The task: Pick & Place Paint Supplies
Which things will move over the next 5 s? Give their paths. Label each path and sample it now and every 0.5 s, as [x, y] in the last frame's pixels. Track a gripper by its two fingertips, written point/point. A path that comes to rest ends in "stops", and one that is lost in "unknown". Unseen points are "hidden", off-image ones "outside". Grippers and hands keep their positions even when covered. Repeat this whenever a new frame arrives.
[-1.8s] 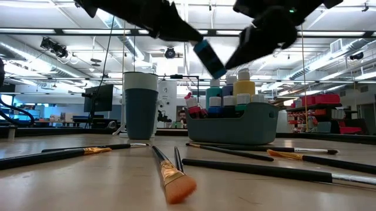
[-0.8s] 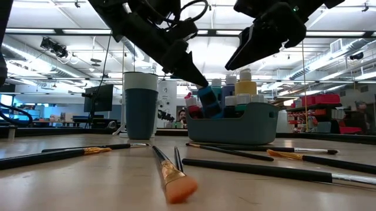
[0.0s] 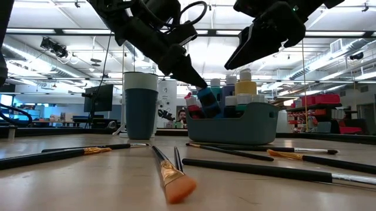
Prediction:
blue paint bottle: [208, 101] [209, 115] [206, 116] [205, 116] [205, 116] [205, 116] [206, 116] [204, 118] [204, 118] [204, 120] [215, 117]
robot's left gripper: [206, 85]/[207, 86] [209, 88]/[210, 89] [214, 63]/[216, 62] [197, 83]/[199, 82] [196, 96]/[197, 97] [198, 98]/[198, 98] [199, 99]/[199, 99] [205, 92]/[206, 92] [192, 100]/[193, 102] [193, 109]/[194, 111] [204, 102]/[205, 103]
robot's right gripper: [230, 67]/[226, 68] [227, 65]/[224, 66] [230, 64]/[225, 66] [232, 59]/[226, 65] [245, 70]/[236, 76] [280, 112]/[268, 114] [266, 118]/[258, 116] [257, 114]/[249, 113] stops

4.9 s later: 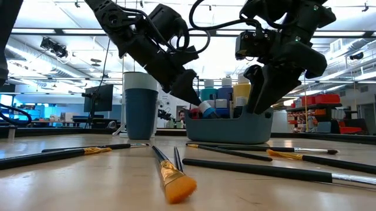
blue paint bottle: [213, 118] [221, 116] [224, 115] stops
small black brush with silver ferrule: [97, 148] [97, 148] [97, 148] [97, 148] [97, 148] [97, 148] [97, 148] [90, 145] [149, 50] [152, 53] [156, 77]
robot's left gripper: [201, 104]/[203, 105] [213, 93]/[214, 94] [214, 90]/[215, 90] [205, 41]/[205, 38] [161, 88]/[163, 84] [153, 128]/[156, 127] [145, 152]/[148, 153] [151, 141]/[151, 141] [172, 26]/[172, 26] [171, 29]/[171, 29] [168, 47]/[168, 47]
robot's right gripper: [255, 113]/[248, 112] [253, 112]/[246, 111] [236, 99]/[229, 99] [219, 64]/[210, 71] [216, 57]/[207, 65] [219, 61]/[210, 69] [219, 62]/[210, 69] [220, 62]/[210, 70] [220, 63]/[211, 70] [220, 63]/[211, 70] [223, 66]/[213, 73]

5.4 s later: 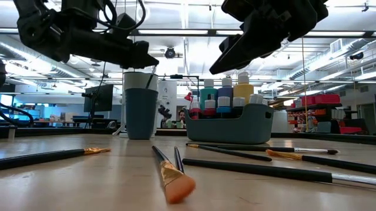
brown-tipped brush with silver ferrule: [275, 149] [275, 149] [275, 149] [275, 149] [271, 133] [256, 103] [204, 33] [177, 22] [168, 24] [169, 39] [170, 54]
robot's left gripper: [158, 61]/[159, 61] [155, 61]/[159, 61] [163, 48]/[166, 47] [163, 49]/[166, 48] [163, 49]/[166, 48] [172, 40]/[173, 38] [191, 45]/[192, 29] [193, 30]/[191, 9] [193, 32]/[192, 12] [193, 28]/[193, 25] [189, 37]/[190, 35]
robot's right gripper: [221, 64]/[212, 71] [222, 64]/[212, 71] [294, 107]/[275, 112] [348, 149]/[323, 146] [335, 156]/[327, 154] [296, 102]/[295, 102] [217, 31]/[217, 31] [208, 20]/[208, 20] [194, 17]/[194, 17] [191, 17]/[189, 12] [193, 24]/[192, 20]

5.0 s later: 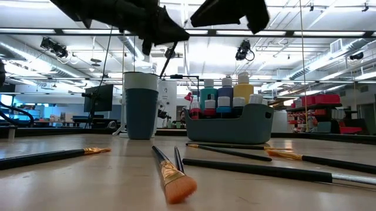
brown-tipped brush with silver ferrule: [170, 54] [159, 47] [147, 65] [140, 76] hidden hidden hidden hidden hidden hidden hidden
long black brush with silver ferrule: [41, 155] [41, 155] [41, 155] [41, 155] [41, 155] [41, 155] [41, 155] [46, 155] [58, 154] [70, 154] [69, 153]
long black brush with gold ferrule: [52, 157] [52, 157] [52, 157] [52, 157] [52, 157] [52, 157] [52, 157] [56, 157] [59, 158] stops
robot's left gripper: [189, 37]/[190, 35] [171, 34]/[172, 33] [156, 53]/[157, 53] [153, 62]/[156, 61] [155, 55]/[158, 54] [159, 34]/[158, 29] [77, 107]/[79, 94] [87, 150]/[92, 144] [112, 147]/[113, 148] [135, 128]/[138, 128] [135, 153]/[139, 156]
robot's right gripper: [193, 24]/[192, 20] [194, 25]/[193, 24] [184, 2]/[184, 7] outside [175, 4]/[179, 17] [177, 10]/[181, 23] [180, 16]/[184, 28] [180, 17]/[183, 27] [181, 11]/[182, 24] stops

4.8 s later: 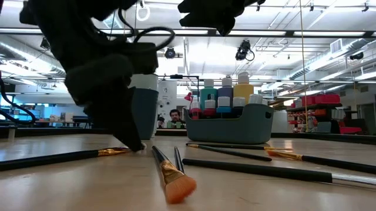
long black brush with silver ferrule: [70, 154] [68, 151] [88, 76] hidden hidden [207, 139] hidden hidden hidden hidden hidden
thin black brush with gold ferrule: [230, 152] [230, 152] [230, 152] [230, 152] [230, 152] [230, 152] [266, 153] [262, 153] stops
robot's left gripper: [136, 149]/[138, 152] [141, 151]/[142, 153] [159, 61]/[159, 61] outside outside outside outside outside [160, 73]/[164, 59] [127, 129]/[129, 128] [117, 136]/[120, 136]
robot's right gripper: [180, 10]/[182, 23] [180, 10]/[181, 23] [177, 2]/[178, 16] outside outside outside [158, 8]/[158, 8] [169, 17]/[166, 24] [176, 30]/[171, 41] [175, 30]/[171, 40] [171, 20]/[168, 32]

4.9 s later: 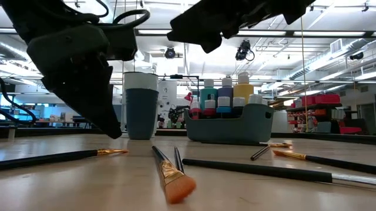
long black brush with gold ferrule: [60, 158] [66, 159] [66, 154] [64, 154] [63, 154] [70, 114] [88, 45] [115, 25] [143, 9] [142, 50] [139, 64]
robot's left gripper: [116, 137]/[118, 138] [121, 156]/[123, 159] [131, 144]/[131, 149] [134, 138]/[137, 140] [132, 151]/[134, 153] [145, 125]/[145, 125] outside [154, 5]/[154, 5] outside [152, 15]/[152, 15] [149, 27]/[149, 27]
robot's right gripper: [173, 25]/[169, 36] [171, 19]/[167, 31] [171, 19]/[167, 31] [170, 18]/[167, 30] [170, 18]/[167, 30] [170, 18]/[167, 30] [168, 17]/[165, 29] [166, 12]/[164, 25] [168, 19]/[166, 32] [167, 15]/[165, 28] [166, 15]/[164, 27]

